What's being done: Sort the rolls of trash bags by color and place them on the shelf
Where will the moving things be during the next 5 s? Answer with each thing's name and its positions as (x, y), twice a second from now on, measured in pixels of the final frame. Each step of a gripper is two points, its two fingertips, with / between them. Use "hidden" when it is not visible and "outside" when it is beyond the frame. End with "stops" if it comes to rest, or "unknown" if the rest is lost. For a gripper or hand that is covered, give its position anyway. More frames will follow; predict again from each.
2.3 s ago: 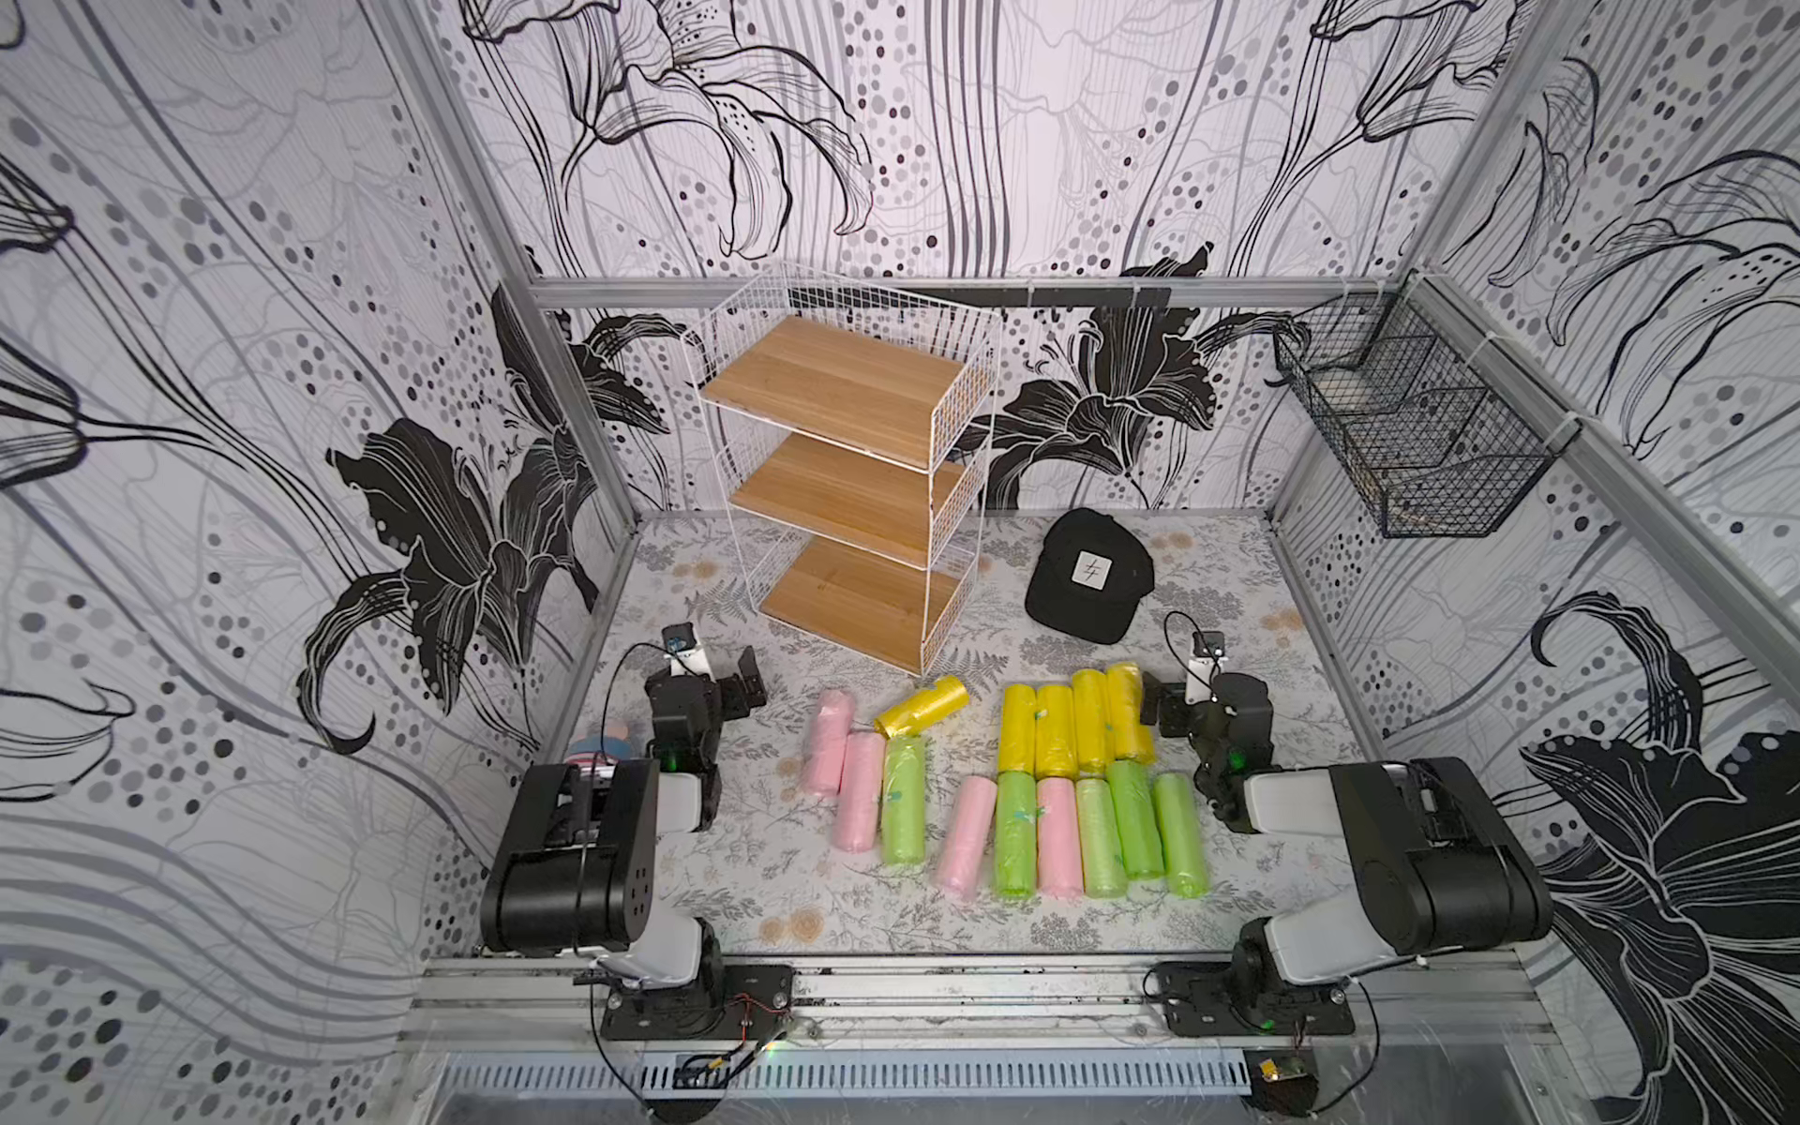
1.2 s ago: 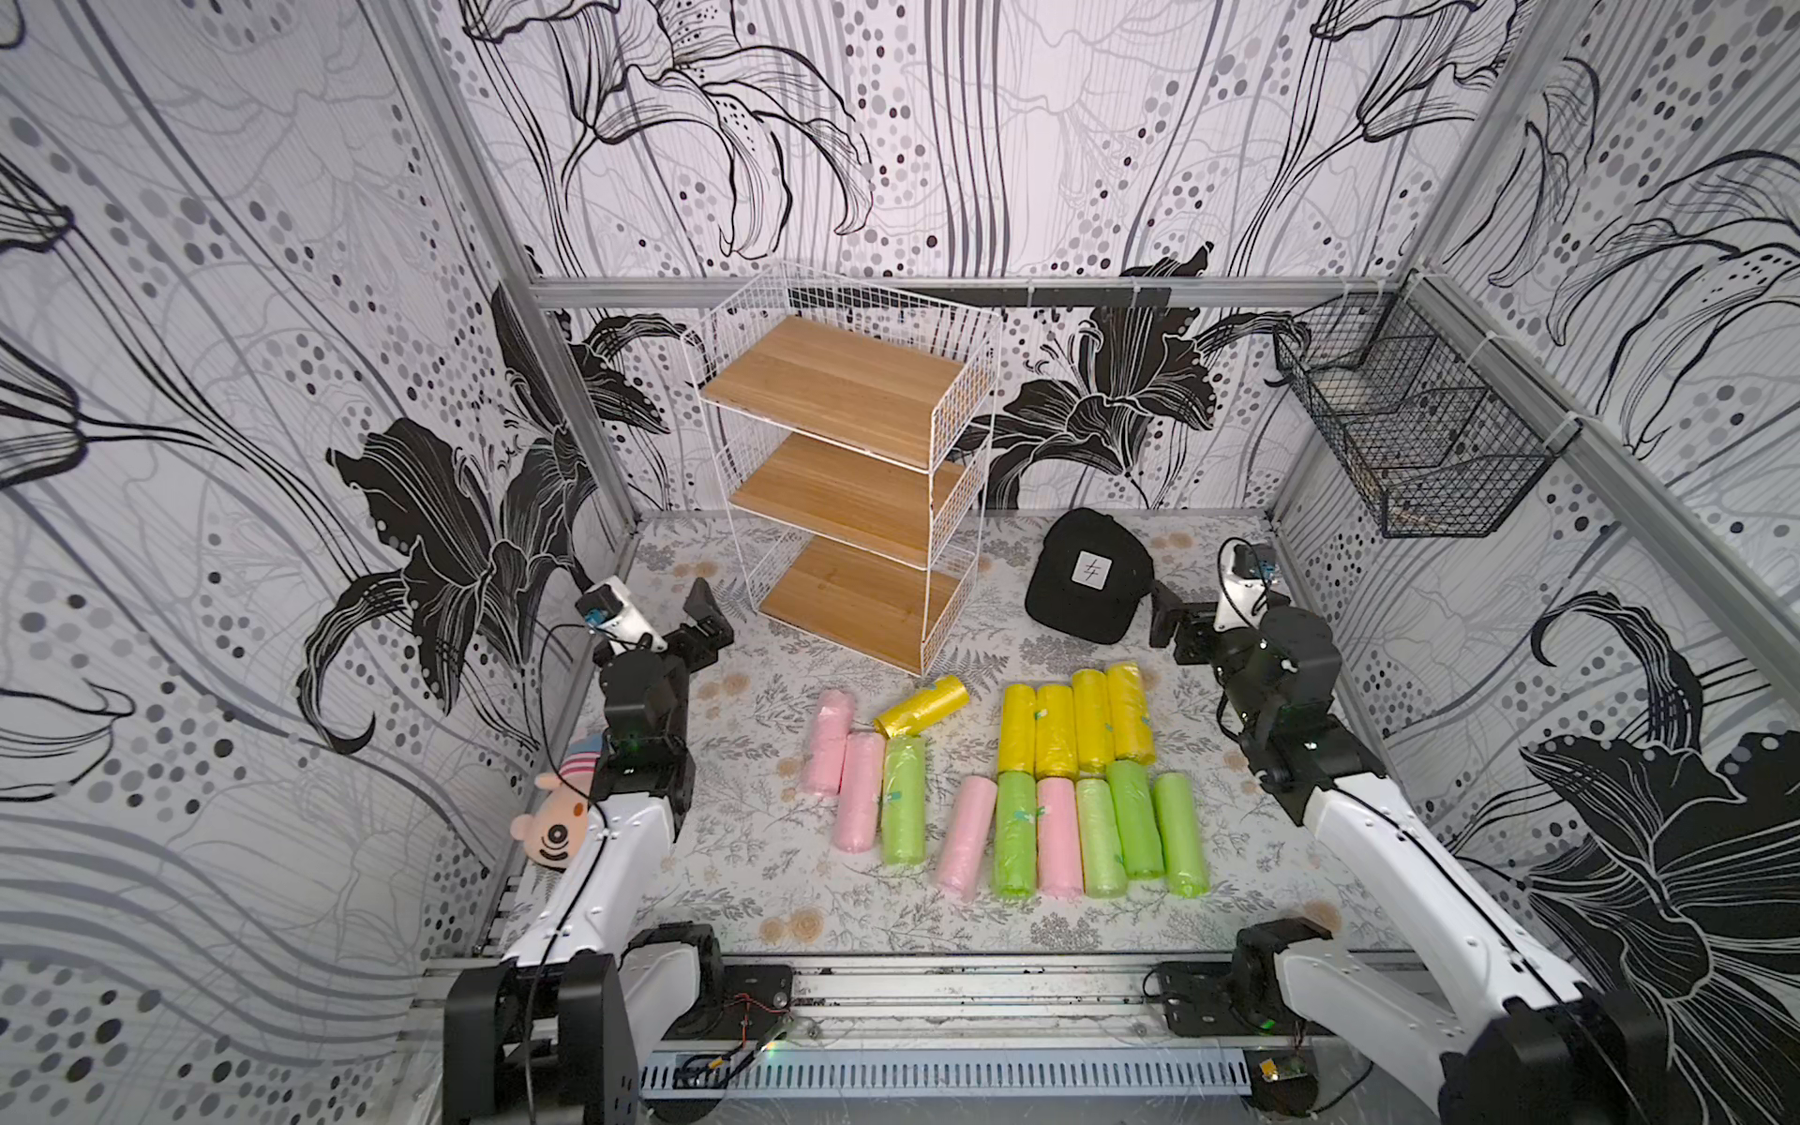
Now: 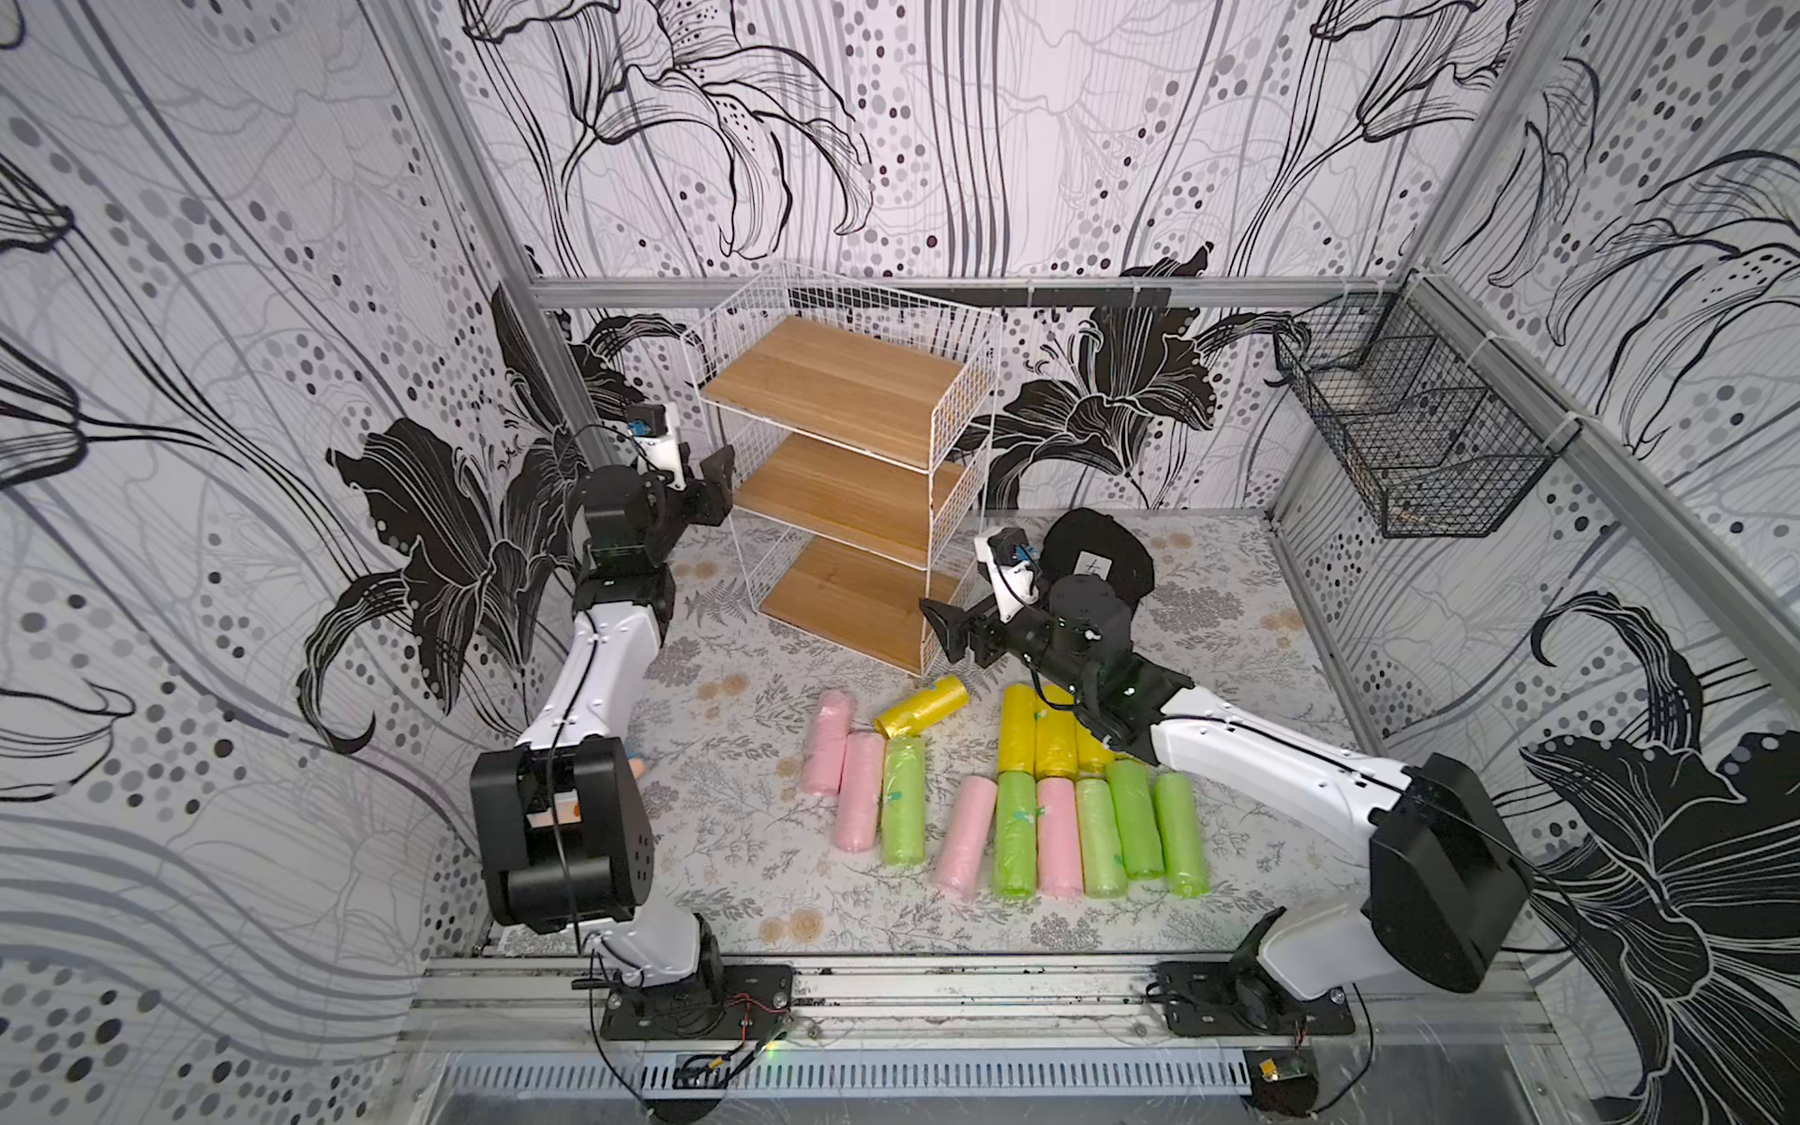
left gripper: (728, 447)/(726, 498) (716, 427)/(718, 486) (724, 419)/(719, 479) (728, 424)/(725, 485) (739, 432)/(739, 496) (777, 470)/(779, 534) (838, 562)/(839, 617) (899, 654)/(899, 701) (920, 687)/(930, 726) stops
right gripper: (922, 599)/(948, 652) (922, 555)/(940, 608) (929, 533)/(941, 586) (944, 527)/(953, 580) (966, 515)/(974, 568) (992, 527)/(999, 577) (1008, 597)/(1018, 644) (1023, 667)/(1037, 712) (1033, 687)/(1047, 730) (1027, 692)/(1043, 734) (1013, 694)/(1031, 732)

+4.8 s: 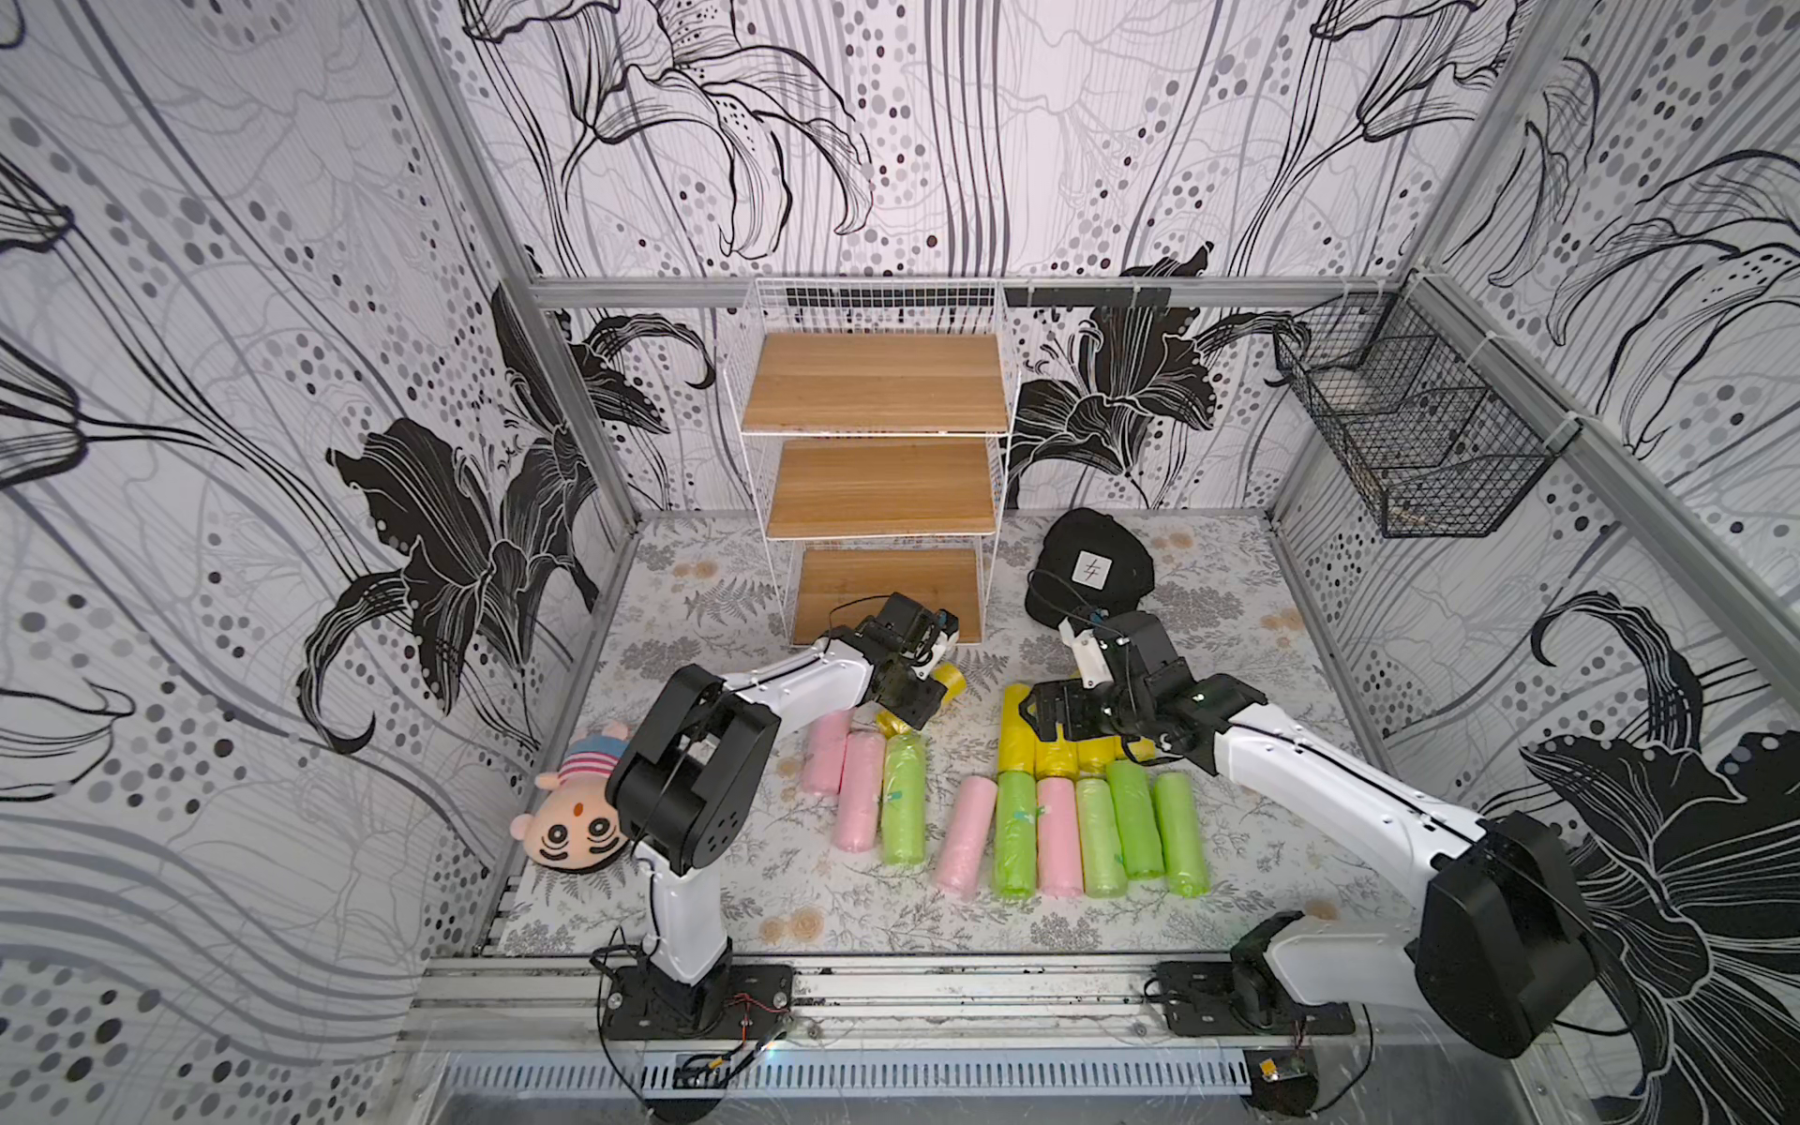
yellow trash bag roll: (920, 700) (917, 700) (939, 664) (948, 675) (958, 654) (973, 624) (972, 616) (961, 604) (913, 586) (833, 447) (787, 392)
left gripper: (914, 686)/(931, 714) (908, 692)/(925, 720) (922, 664)/(942, 686) (925, 669)/(945, 692) (910, 648)/(929, 678) (893, 615)/(909, 655) (921, 610)/(935, 632) (933, 602)/(947, 614) (889, 590)/(903, 601) (815, 463)/(839, 468) (777, 407)/(813, 414)
right gripper: (1021, 695)/(1038, 737) (1001, 692)/(1021, 726) (970, 650)/(1004, 675) (962, 636)/(993, 664) (978, 616)/(1004, 643) (1001, 587)/(1024, 615) (998, 580)/(1023, 610) (1006, 570)/(1029, 603) (1044, 552)/(1069, 593) (1062, 553)/(1088, 593) (1070, 562)/(1091, 602)

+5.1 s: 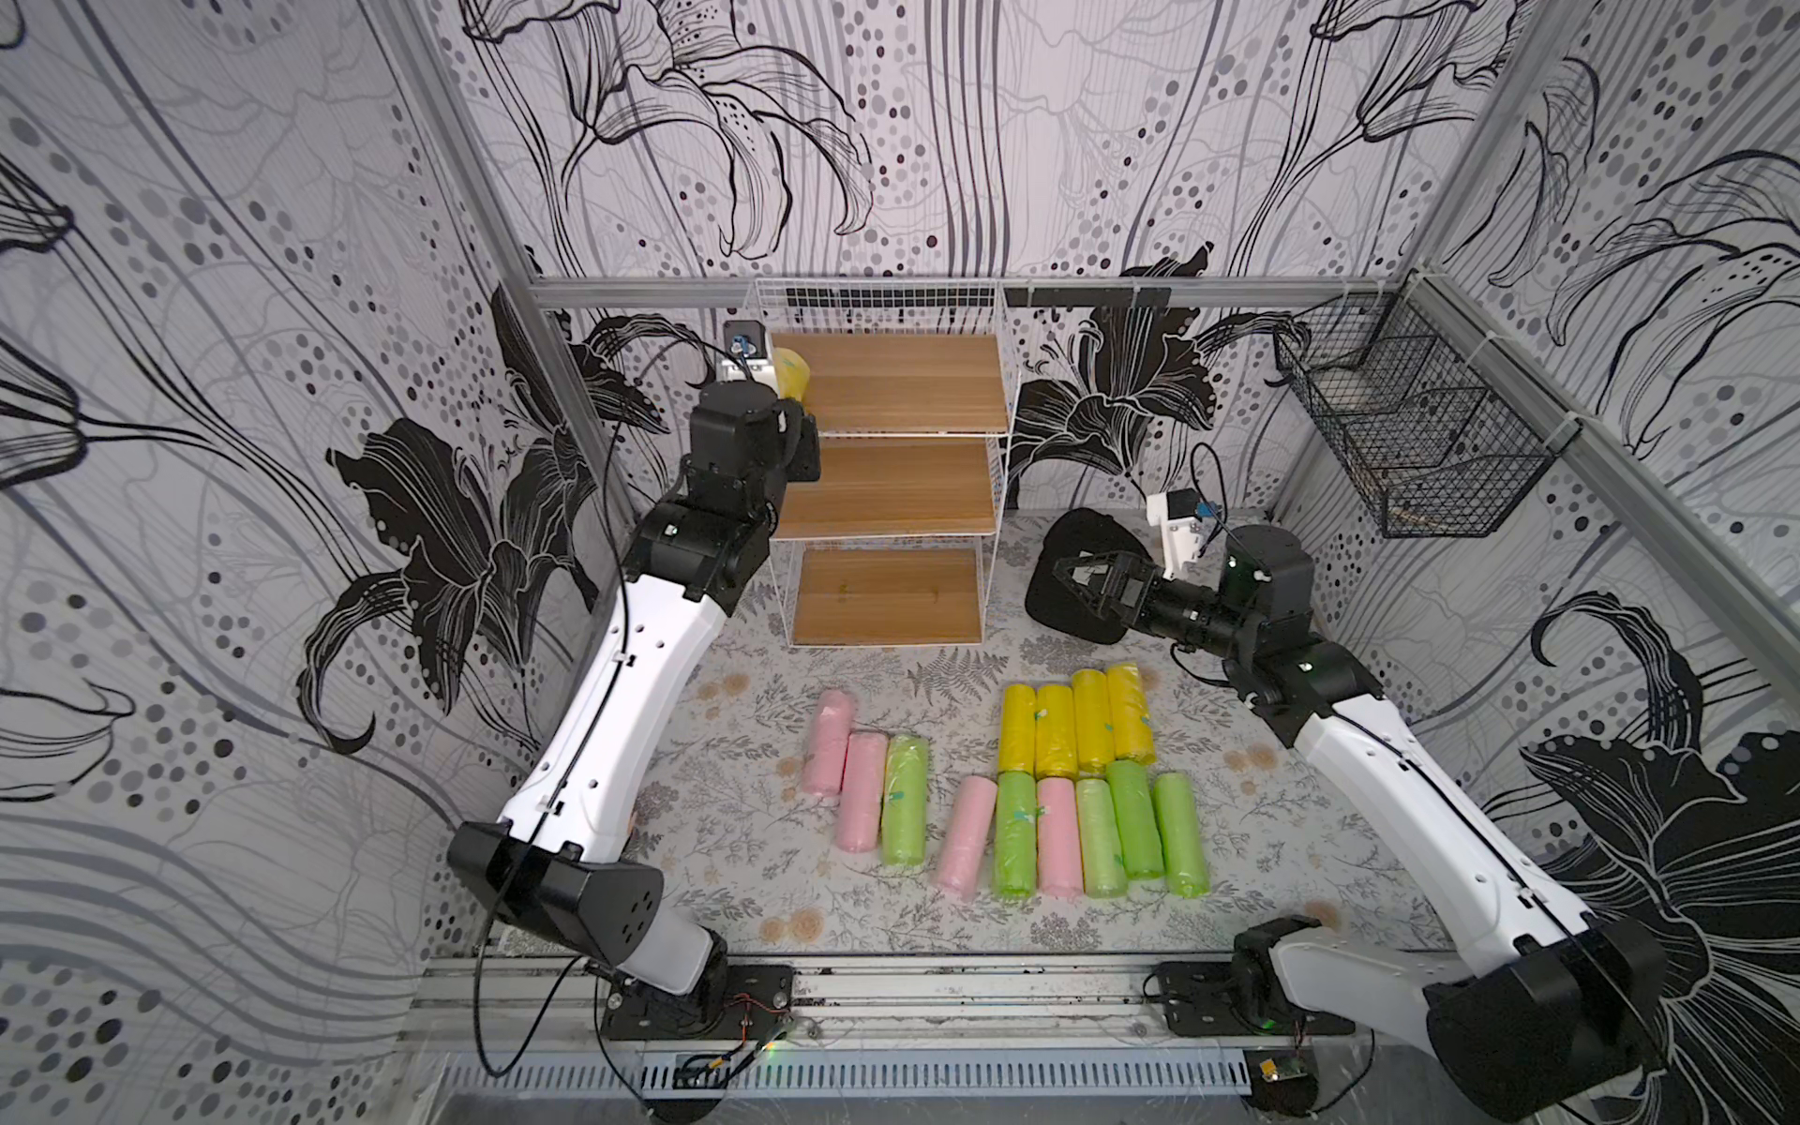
yellow trash bag roll: (1018, 728) (1018, 728) (1018, 728) (1018, 728) (1018, 728) (1018, 728) (1018, 728) (1016, 728) (1012, 728) (1007, 728) (990, 654)
left gripper: (771, 402)/(810, 411) (771, 386)/(814, 393) (769, 380)/(820, 387) (763, 388)/(820, 398) (769, 439)/(803, 449) (825, 595)/(841, 631) (846, 618)/(856, 659) (855, 620)/(862, 662) (859, 622)/(866, 663) (863, 624)/(869, 664) (896, 611)/(886, 655)
right gripper: (1072, 565)/(1091, 605) (1070, 568)/(1091, 607) (1069, 571)/(1091, 611) (1068, 575)/(1091, 614) (1073, 591)/(1094, 631) (1011, 675)/(1026, 709) (992, 688)/(1006, 722) (987, 693)/(1006, 719) (986, 699)/(1014, 713) (985, 705)/(1023, 707) (983, 609)/(1014, 634)

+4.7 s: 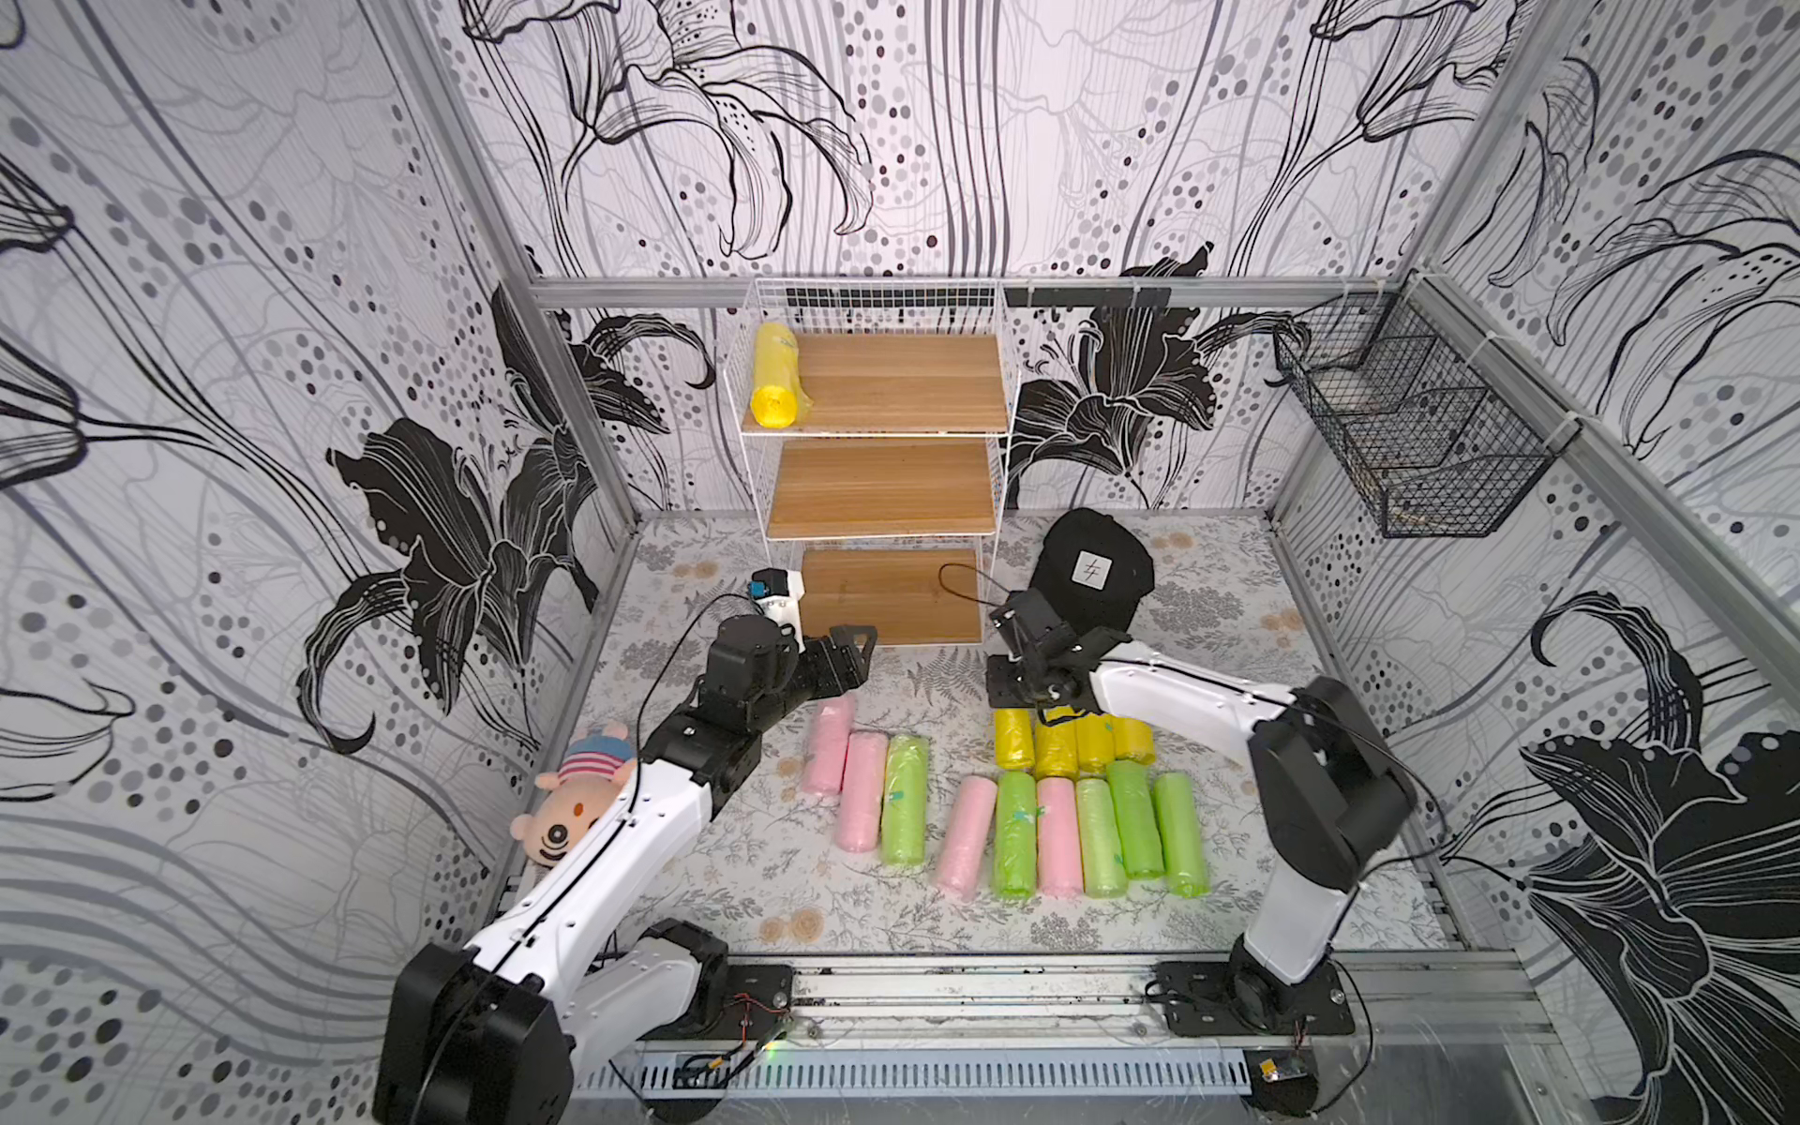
yellow trash bag roll: (1012, 720) (979, 622) (976, 585) (970, 579) (970, 577) (970, 577) (927, 530) (890, 474) (876, 399) (843, 385) (821, 378)
left gripper: (866, 624)/(869, 667) (911, 605)/(894, 650) (948, 602)/(925, 647) (953, 585)/(945, 619) (953, 577)/(956, 596) (956, 579)/(962, 593) (912, 543)/(926, 553) (876, 497)/(901, 504) (866, 423)/(909, 433) (838, 398)/(882, 405) (818, 385)/(862, 390)
right gripper: (993, 692)/(1029, 692) (979, 568)/(1007, 605) (987, 534)/(1012, 574) (984, 529)/(1007, 571) (987, 526)/(1007, 568) (987, 523)/(1007, 568) (1029, 543)/(1049, 585) (1064, 562)/(1083, 601) stops

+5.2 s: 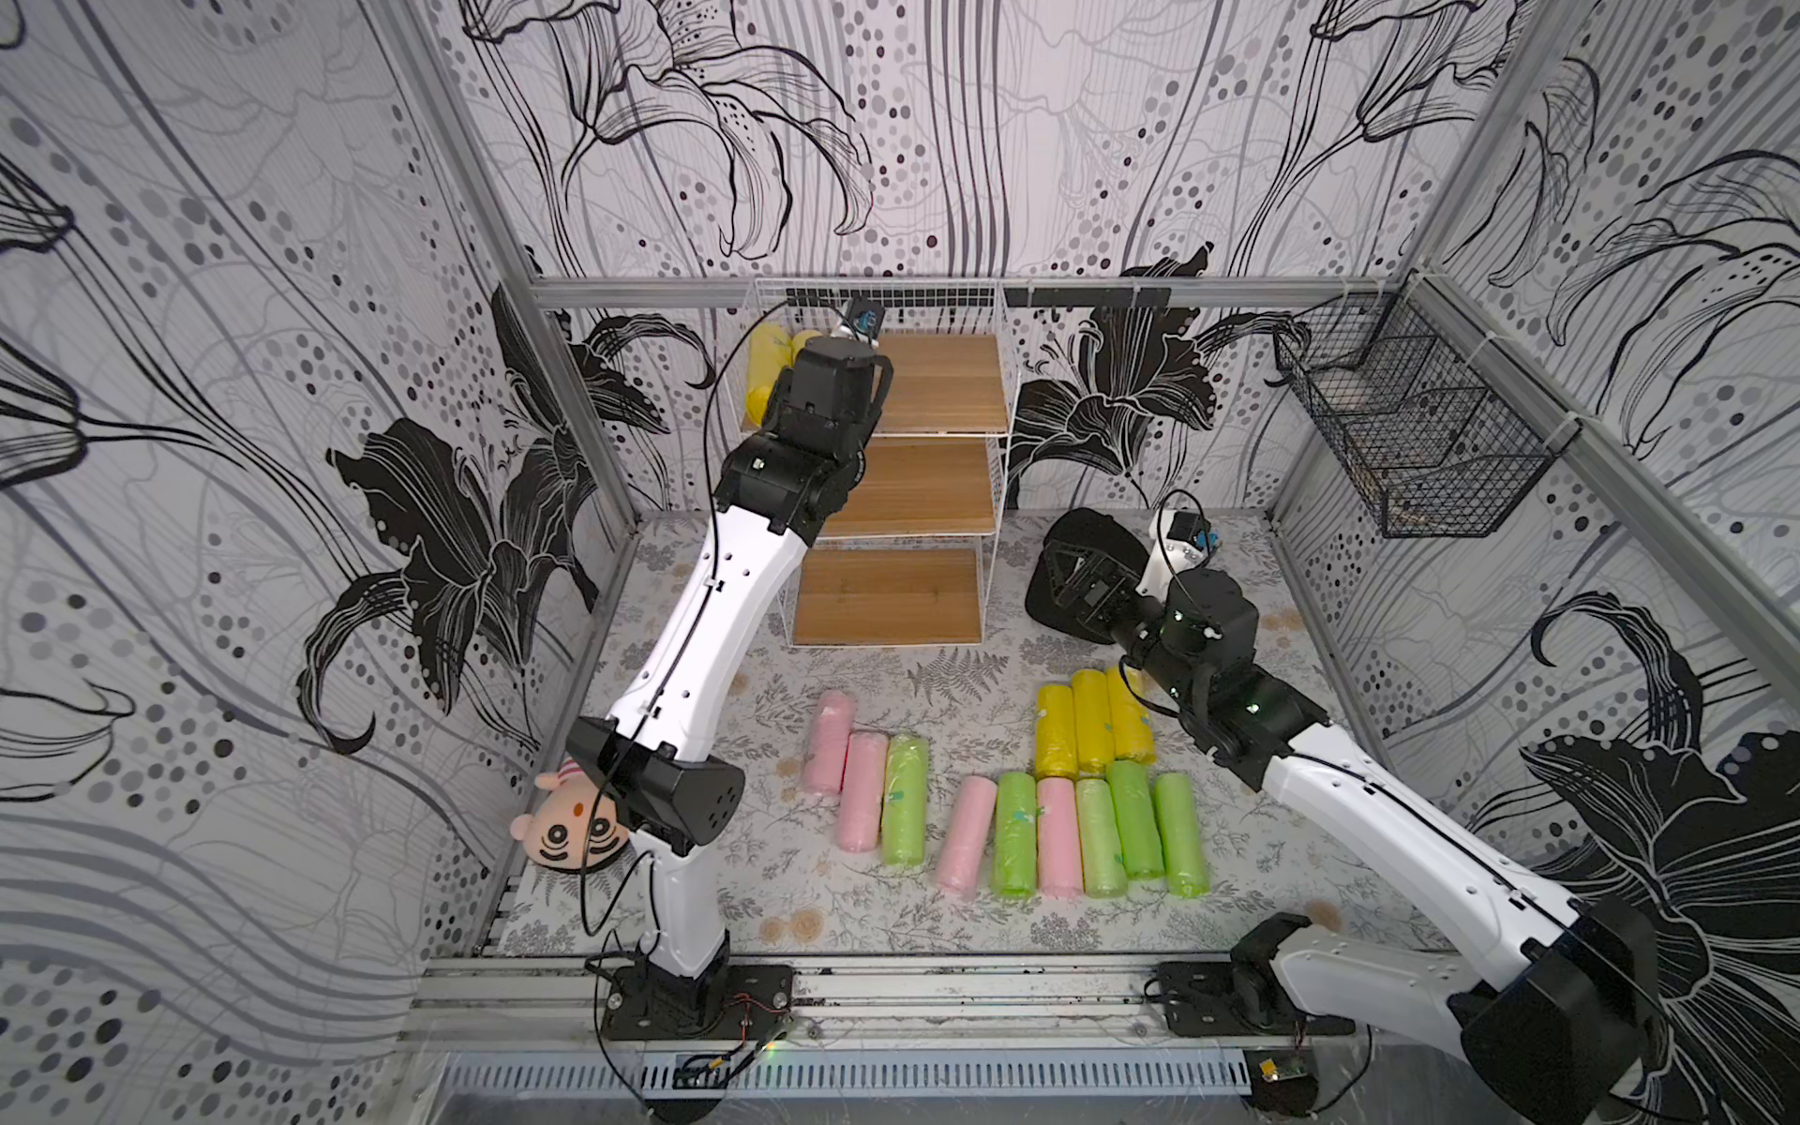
yellow trash bag roll: (1055, 731) (1055, 731) (1055, 731) (1055, 731) (1055, 731) (1055, 731) (1052, 731) (1043, 735) (1037, 733) (1029, 697) (1012, 631)
left gripper: (813, 383)/(855, 388) (810, 383)/(861, 388) (808, 383)/(867, 388) (821, 414)/(874, 418) (845, 524)/(870, 522) (880, 610)/(900, 630) (886, 616)/(906, 633) (886, 618)/(906, 634) (885, 622)/(904, 638) (893, 619)/(901, 643) (915, 595)/(904, 639)
right gripper: (1066, 571)/(1086, 610) (1066, 571)/(1086, 610) (1063, 571)/(1085, 611) (1050, 591)/(1070, 630) (1029, 642)/(1048, 678) (1027, 675)/(1043, 709) (1021, 709)/(1063, 714) (1013, 717)/(1055, 714) (1007, 716)/(1049, 707) (1004, 666)/(1041, 673) (998, 585)/(1025, 622)

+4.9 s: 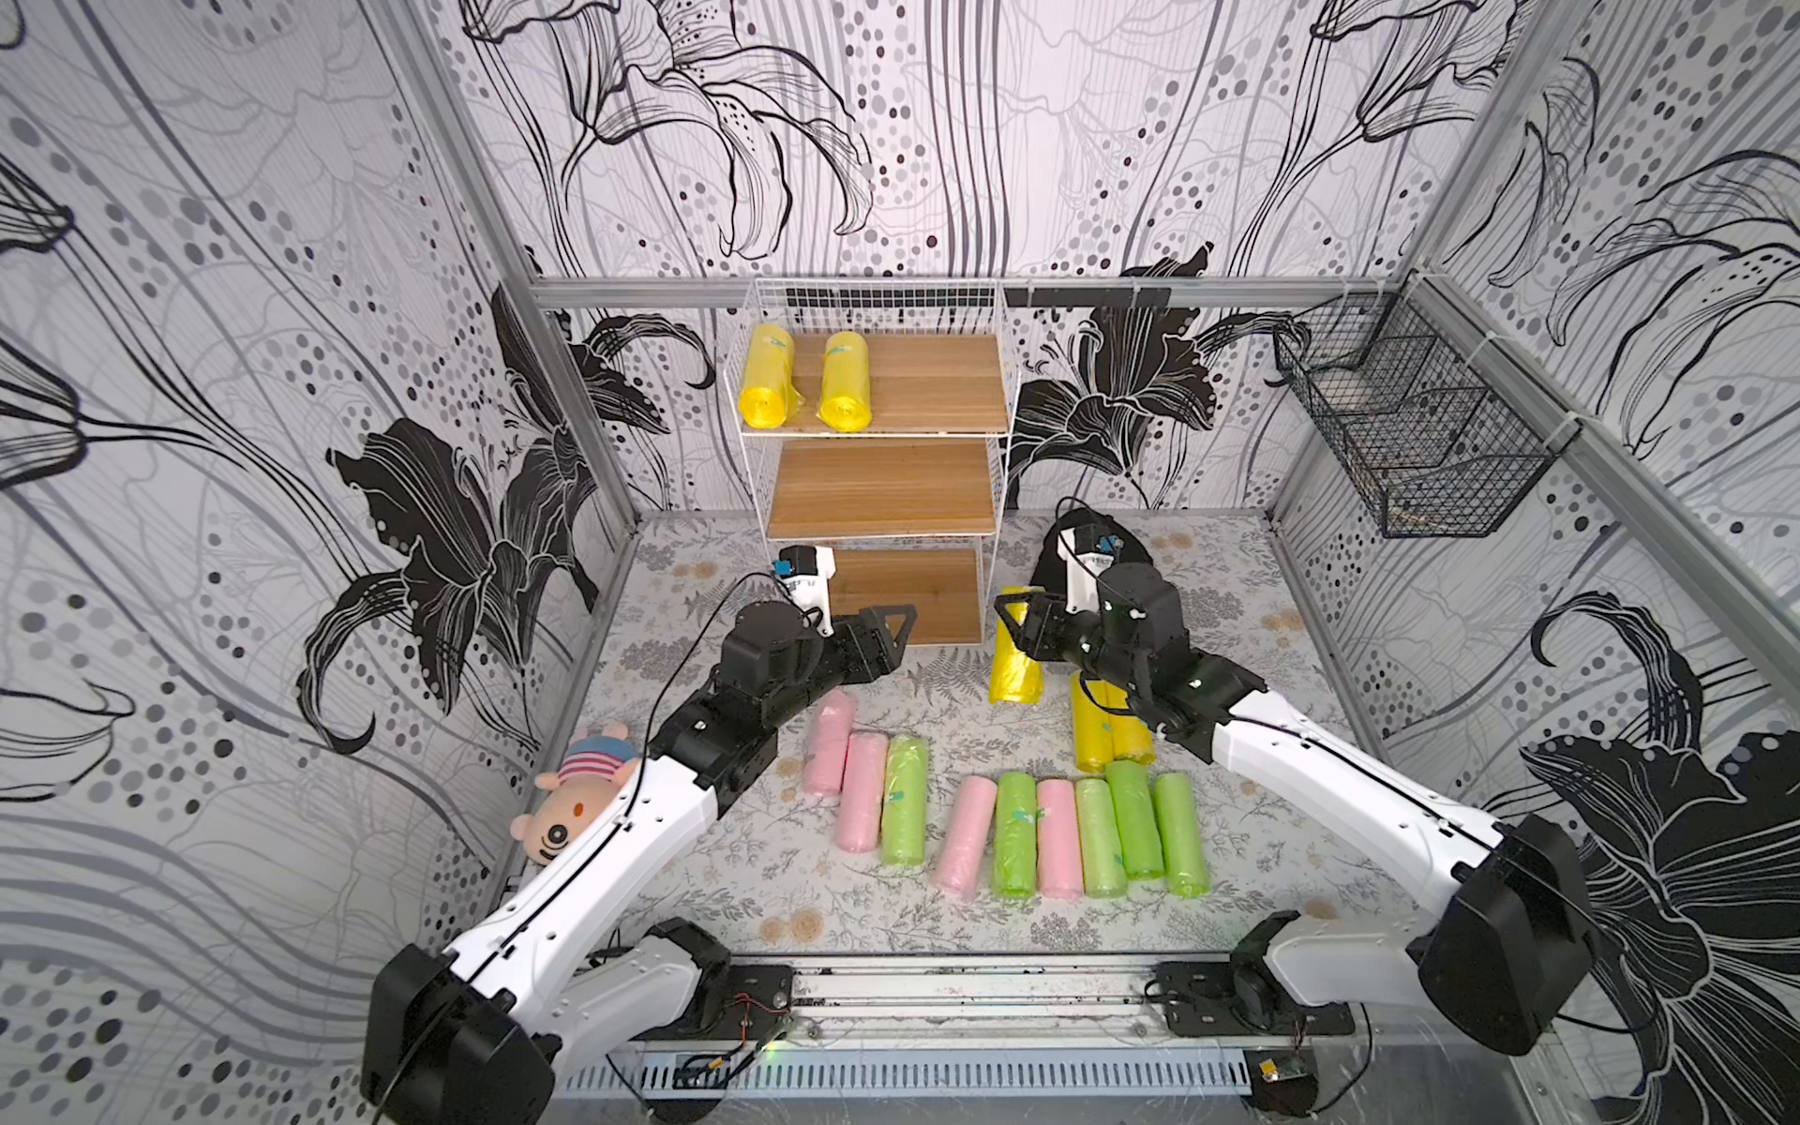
yellow trash bag roll: (1018, 644) (997, 597) (975, 559) (960, 536) (950, 537) (940, 540) (920, 517) (929, 420) (943, 348) (904, 347) (875, 357)
left gripper: (911, 605)/(903, 647) (924, 568)/(908, 618) (932, 549)/(918, 602) (936, 548)/(925, 589) (935, 546)/(933, 573) (934, 543)/(942, 558) (914, 529)/(925, 540) (914, 442)/(939, 447) (933, 382)/(971, 391) (906, 366)/(951, 374) (875, 368)/(920, 377)
right gripper: (998, 599)/(1027, 633) (996, 546)/(1021, 591) (982, 506)/(1002, 553) (974, 482)/(993, 530) (967, 484)/(986, 533) (960, 486)/(979, 537) (984, 467)/(993, 529) (1011, 502)/(1019, 566) (1035, 541)/(1043, 597) (1044, 558)/(1055, 611) (1046, 562)/(1057, 616)

